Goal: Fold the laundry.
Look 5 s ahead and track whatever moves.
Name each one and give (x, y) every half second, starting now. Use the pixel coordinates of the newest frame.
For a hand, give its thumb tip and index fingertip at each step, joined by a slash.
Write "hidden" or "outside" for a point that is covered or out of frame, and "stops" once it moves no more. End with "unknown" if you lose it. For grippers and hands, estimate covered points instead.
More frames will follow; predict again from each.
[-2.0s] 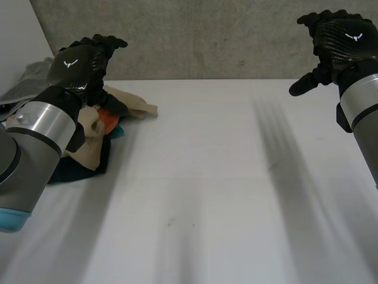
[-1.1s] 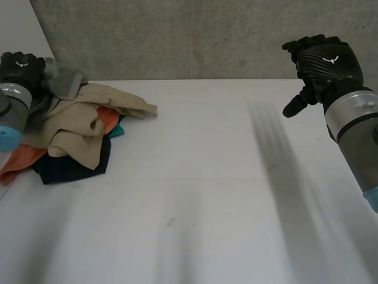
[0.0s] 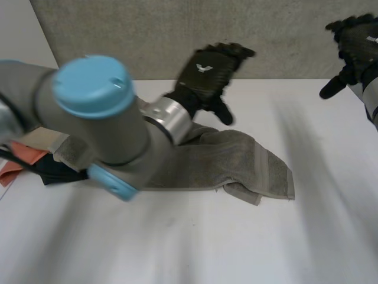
gray towel: (171, 157) (180, 153) (195, 155) (210, 156) (223, 158) (223, 158) (212, 153) (198, 141) (200, 101) (207, 65) (229, 153)
left robot hand: (229, 121)/(253, 54) (121, 135)/(132, 111) (137, 147)/(146, 119) (153, 159)/(160, 128) (167, 169)/(173, 137) (171, 160)/(177, 141) (162, 127)/(167, 110) (136, 96)/(140, 80) (115, 66)/(119, 54) (115, 41)/(120, 33) (131, 128)/(136, 116)
right robot hand: (322, 95)/(327, 27) (288, 139)/(271, 83) (284, 161)/(268, 111) (280, 184)/(264, 138) (277, 198)/(262, 160) (273, 184)/(262, 160) (260, 191)/(252, 167) (297, 154)/(291, 133) (341, 89)/(334, 74) (337, 66)/(330, 53) (309, 170)/(299, 151)

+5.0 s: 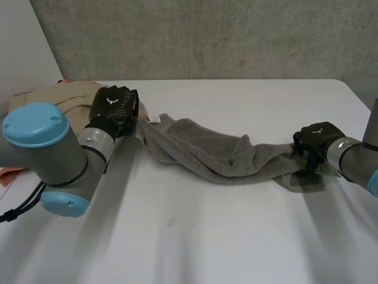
gray towel: (229, 153) (229, 152) (229, 151) (232, 148) (236, 145) (232, 121) (236, 151) (241, 168) (233, 160) (233, 160) (251, 161)
left robot hand: (131, 128)/(136, 116) (125, 125)/(131, 113) (123, 123)/(129, 109) (121, 105)/(127, 93) (119, 88)/(125, 77) (123, 104)/(128, 94) (113, 177)/(124, 161) (119, 164)/(129, 145) (134, 132)/(141, 98) (135, 144)/(148, 96) (137, 152)/(152, 103)
right robot hand: (309, 170)/(299, 151) (322, 172)/(311, 154) (318, 176)/(308, 159) (348, 142)/(341, 125) (377, 108)/(374, 92) (353, 115)/(347, 100) (364, 168)/(356, 154) (364, 167)/(351, 147) (325, 126)/(317, 95) (353, 175)/(337, 138) (377, 161)/(375, 148)

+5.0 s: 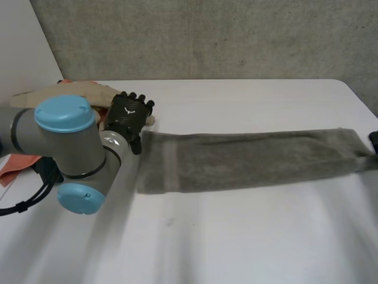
gray towel: (251, 161) (240, 163) (232, 165) (233, 167) (216, 168) (217, 168) (217, 168) (216, 168) (284, 125) (341, 117) (351, 120)
left robot hand: (137, 152)/(152, 103) (131, 150)/(146, 98) (134, 151)/(149, 95) (158, 152)/(175, 93) (163, 140)/(174, 79) (214, 175)/(231, 122) (218, 169)/(245, 114) (221, 163)/(259, 106) (221, 150)/(261, 89) (230, 145)/(273, 79) (227, 137)/(266, 67)
right robot hand: (377, 161)/(375, 148) (287, 171)/(268, 144) (231, 177)/(204, 143) (278, 174)/(264, 152) (217, 185)/(190, 140) (251, 169)/(246, 121) (240, 186)/(237, 139) (229, 202)/(228, 157) (297, 136)/(297, 108) (354, 128)/(359, 100) outside

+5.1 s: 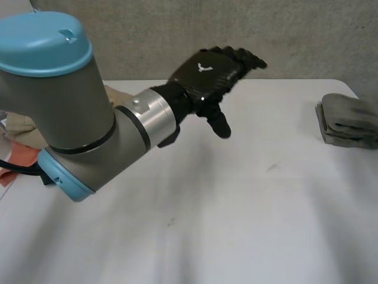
khaki shorts: (77, 121) (77, 121) (92, 80) (258, 173) (227, 162) (159, 114) (217, 159) (216, 168) (221, 163) (248, 137) (253, 155)
left robot hand: (226, 135)/(264, 65) (68, 108)/(74, 61) (104, 50)/(103, 28) (224, 164)/(236, 121) (185, 155)/(193, 115) (154, 74)/(161, 54) (228, 152)/(245, 124) (194, 146)/(209, 93) (136, 169)/(145, 117) (152, 172)/(163, 121) (200, 205)/(214, 163)
right robot hand: outside (272, 191)/(243, 144) (283, 184)/(256, 135) (335, 160)/(323, 104) (342, 148)/(329, 90) (329, 147)/(315, 89) (318, 157)/(298, 100) (294, 164)/(253, 110) (232, 195)/(188, 160) (306, 102)/(303, 78) (338, 149)/(307, 100)

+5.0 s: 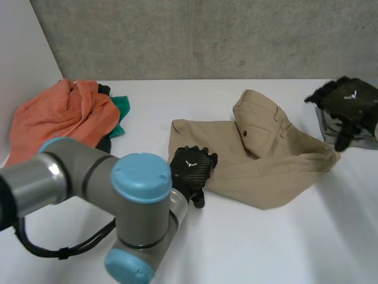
khaki shorts: (253, 155) (264, 133) (301, 85) (308, 144) (295, 153) (259, 128) (238, 127) (224, 137) (224, 155) (223, 162) (223, 162)
left robot hand: (200, 205)/(214, 163) (197, 170)/(203, 151) outside (187, 144)/(195, 98) (224, 170)/(219, 125) (186, 104)/(186, 74) (158, 57)/(159, 33) (145, 38)/(146, 11) (157, 89)/(168, 37) (173, 156)/(190, 105) (170, 177)/(183, 147)
right robot hand: (338, 149)/(307, 100) (325, 155)/(313, 137) outside (305, 71)/(298, 58) (279, 86)/(272, 72) (297, 50)/(290, 34) (311, 34)/(304, 14) (314, 38)/(307, 12) (292, 92)/(278, 47) (286, 164)/(266, 116) (285, 193)/(265, 152)

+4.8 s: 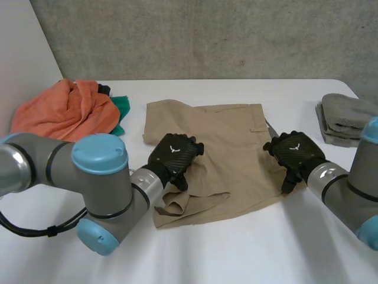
khaki shorts: (223, 162) (223, 162) (222, 160) (220, 158) (219, 156) (214, 163) (227, 163) (225, 155) (223, 153) (220, 159) (217, 165)
left robot hand: (184, 189)/(201, 151) (148, 160)/(157, 140) (154, 177)/(165, 155) (160, 193)/(173, 170) (165, 206)/(179, 185) (123, 214)/(141, 192) (151, 151)/(162, 132) (165, 118)/(177, 78) (160, 129)/(175, 77) (153, 121)/(166, 63) (147, 107)/(157, 43)
right robot hand: (285, 191)/(265, 148) (284, 197)/(266, 159) (289, 192)/(271, 160) (293, 186)/(277, 160) (297, 182)/(281, 160) (324, 188)/(303, 167) (309, 160)/(292, 138) (304, 133)/(291, 95) (295, 171)/(284, 150) (261, 175)/(238, 147) (220, 168)/(183, 124)

